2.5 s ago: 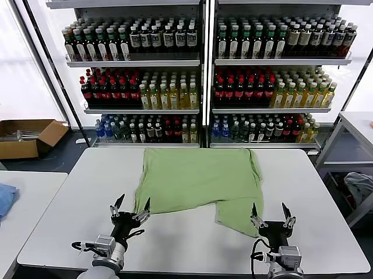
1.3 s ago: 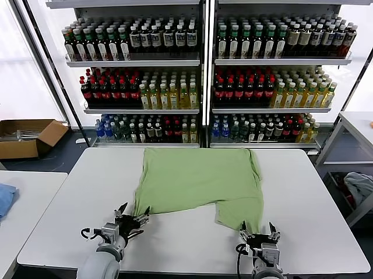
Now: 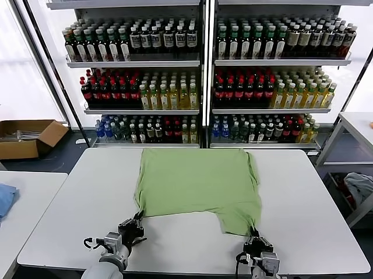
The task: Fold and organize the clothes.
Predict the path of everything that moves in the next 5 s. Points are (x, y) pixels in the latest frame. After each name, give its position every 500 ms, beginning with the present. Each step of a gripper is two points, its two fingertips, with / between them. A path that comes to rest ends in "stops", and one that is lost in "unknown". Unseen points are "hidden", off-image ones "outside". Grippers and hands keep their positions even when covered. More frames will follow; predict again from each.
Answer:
green polo shirt: (199, 184) (199, 178) (199, 172) (198, 168) (197, 167) (197, 167) (197, 168) (197, 168) (198, 168) (198, 169) (199, 176)
robot's left gripper: (142, 214)/(143, 214) (141, 194)/(142, 194) (145, 174)/(147, 174) (148, 165)/(149, 165) (145, 164)/(150, 164) (136, 163)/(153, 164) (132, 171)/(152, 172) (134, 174)/(153, 175) (139, 179)/(150, 180) (143, 182)/(145, 182) (138, 189)/(139, 189)
robot's right gripper: (254, 222)/(252, 222) (262, 191)/(260, 190) (257, 169)/(255, 169) (248, 162)/(247, 162) (244, 156)/(235, 156) (256, 160)/(236, 158) (270, 174)/(248, 172) (268, 179)/(247, 178) (258, 187)/(249, 186) (254, 191)/(253, 191) (262, 196)/(260, 196)

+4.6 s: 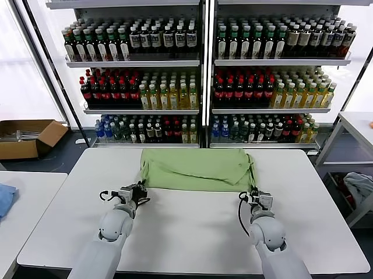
green polo shirt: (198, 170) (199, 177) (200, 194) (202, 211) (203, 216) stops
robot's left gripper: (143, 182)/(144, 182) (136, 191)/(137, 191) (132, 228)/(134, 229) (134, 241)/(146, 244) (122, 223)/(147, 227) (121, 208)/(145, 211) (125, 184)/(147, 188) (125, 172)/(145, 176) (126, 177)/(145, 180) (128, 182)/(144, 185) (136, 190)/(140, 191)
robot's right gripper: (255, 191)/(253, 191) (264, 199)/(262, 198) (276, 235)/(274, 235) (285, 238)/(269, 237) (284, 221)/(259, 220) (275, 193)/(251, 192) (255, 163)/(234, 161) (240, 148)/(221, 147) (236, 153)/(218, 152) (236, 160)/(219, 159) (230, 165)/(223, 165)

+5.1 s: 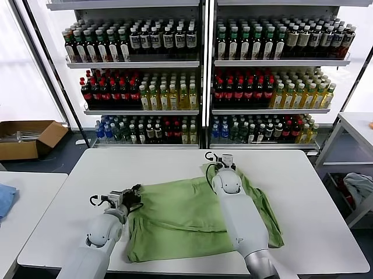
green polo shirt: (203, 216) (203, 215) (202, 215) (202, 218) (202, 224) (202, 228) (203, 228) (203, 228) (203, 228) (203, 228) (185, 226)
robot's left gripper: (138, 192)/(140, 192) (139, 186)/(140, 186) (142, 178)/(143, 178) (139, 184)/(140, 184) (141, 198)/(142, 198) (142, 208)/(144, 208) (142, 213)/(143, 213) (133, 207)/(146, 210) (121, 214)/(145, 216) (127, 221)/(145, 221) (135, 229)/(140, 229)
robot's right gripper: (228, 167)/(224, 166) (226, 165)/(225, 164) (234, 154)/(233, 154) (253, 162)/(252, 162) (260, 180)/(258, 180) (262, 197)/(260, 197) (262, 208)/(260, 208) (274, 203)/(260, 202) (279, 192)/(253, 192) (279, 191)/(252, 190) (279, 188)/(253, 187)

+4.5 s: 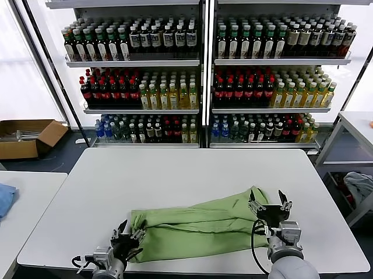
green polo shirt: (203, 228) (185, 226) (168, 223) (115, 216) (106, 214) (122, 214) (129, 215) stops
robot's left gripper: (127, 221)/(145, 221) (135, 229)/(140, 229) (112, 210)/(113, 210) (33, 188)/(35, 188) (82, 190)/(83, 190) (134, 192)/(136, 192) (156, 200)/(158, 200) (170, 210)/(183, 213) (147, 185)/(170, 188) (100, 189)/(123, 189) (95, 201)/(116, 201)
robot's right gripper: (279, 191)/(252, 190) (279, 188)/(253, 187) (279, 185)/(252, 185) (277, 183)/(250, 182) (283, 186)/(255, 185) (285, 196)/(257, 194) (282, 202)/(255, 200) (281, 202)/(254, 200) (277, 200)/(250, 199) (274, 195)/(248, 195) (272, 196)/(245, 196)

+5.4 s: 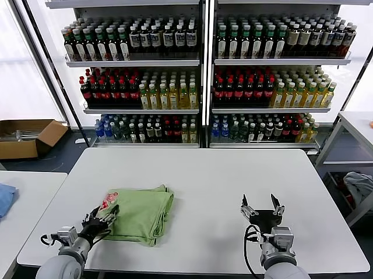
green polo shirt: (133, 214) (134, 214) (108, 210) (65, 200) (99, 203) (139, 205) (165, 204) (180, 208) (182, 209) stops
robot's left gripper: (100, 207)/(118, 206) (108, 208)/(113, 208) (82, 198)/(83, 198) (24, 172)/(26, 172) (121, 188)/(122, 189) (171, 193)/(173, 194) (184, 183)/(199, 186) (188, 187)/(211, 191) (171, 185)/(194, 188) (139, 181)/(163, 183) (132, 181)/(156, 183)
robot's right gripper: (271, 196)/(245, 195) (272, 194)/(245, 194) (273, 191)/(246, 191) (272, 192)/(245, 192) (276, 200)/(249, 198) (272, 204)/(245, 203) (259, 202)/(234, 201) (251, 199)/(227, 198) (240, 206)/(218, 201) (223, 213)/(209, 209) (215, 216)/(209, 214)

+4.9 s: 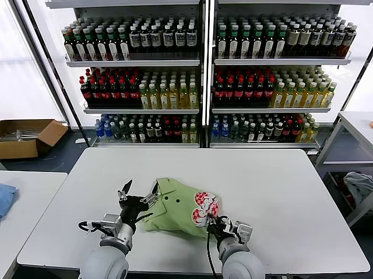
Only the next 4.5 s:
green polo shirt: (182, 209) (186, 208) (208, 208) stops
robot's left gripper: (133, 181)/(157, 183) (130, 182)/(155, 183) (133, 182)/(158, 183) (135, 185)/(159, 186) (136, 188)/(160, 189) (137, 190)/(161, 191) (132, 188)/(157, 189) (122, 185)/(147, 184) (113, 184)/(138, 183) (114, 184)/(139, 184)
robot's right gripper: (215, 216)/(207, 214) (220, 212)/(219, 212) (247, 201)/(243, 200) (243, 202)/(225, 203) (237, 218)/(214, 217) (242, 226)/(219, 222) (258, 202)/(233, 201) (294, 191)/(266, 191) (298, 189)/(270, 190) (298, 191)/(270, 193)

